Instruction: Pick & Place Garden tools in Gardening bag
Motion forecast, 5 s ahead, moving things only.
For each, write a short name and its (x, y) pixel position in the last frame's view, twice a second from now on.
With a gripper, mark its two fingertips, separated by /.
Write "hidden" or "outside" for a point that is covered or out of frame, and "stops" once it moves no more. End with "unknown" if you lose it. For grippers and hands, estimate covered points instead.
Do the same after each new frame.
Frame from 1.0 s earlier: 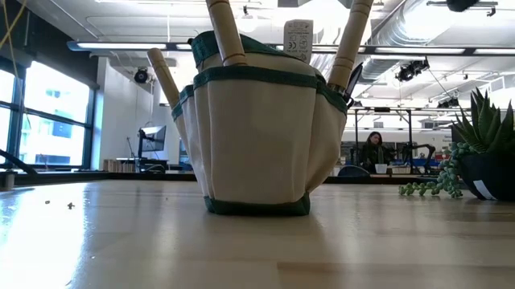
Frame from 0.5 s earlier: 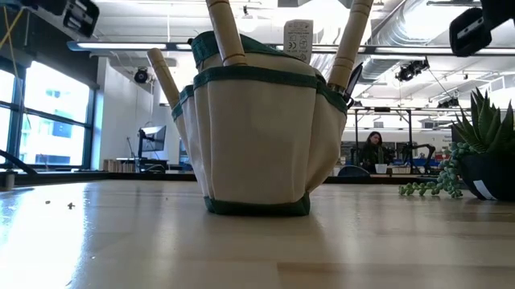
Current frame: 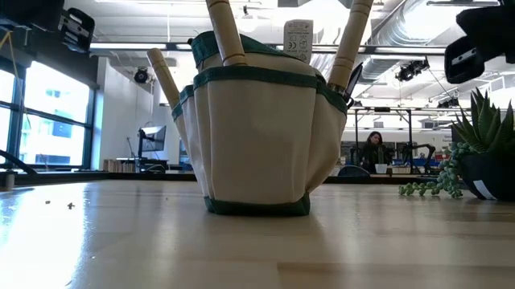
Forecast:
robot's left gripper: outside outside outside outside outside outside outside outside (64, 6)/(64, 6) (92, 24)/(92, 24) (127, 46)/(127, 46)
robot's right gripper: (462, 15)/(462, 15) (439, 32)/(439, 32) (429, 61)/(429, 61) (427, 59)/(427, 59) (422, 53)/(422, 53) (416, 59)/(416, 59) stops

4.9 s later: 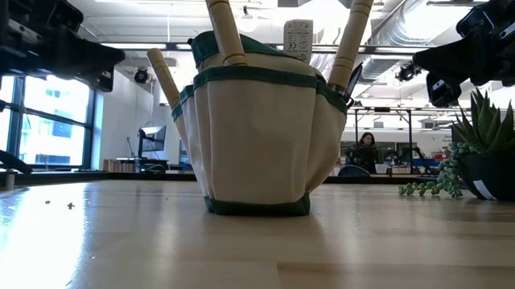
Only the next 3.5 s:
robot's left gripper: (127, 45)/(127, 45) (127, 75)/(127, 75) (127, 81)/(127, 81) (125, 71)/(125, 71) (125, 51)/(125, 51) stops

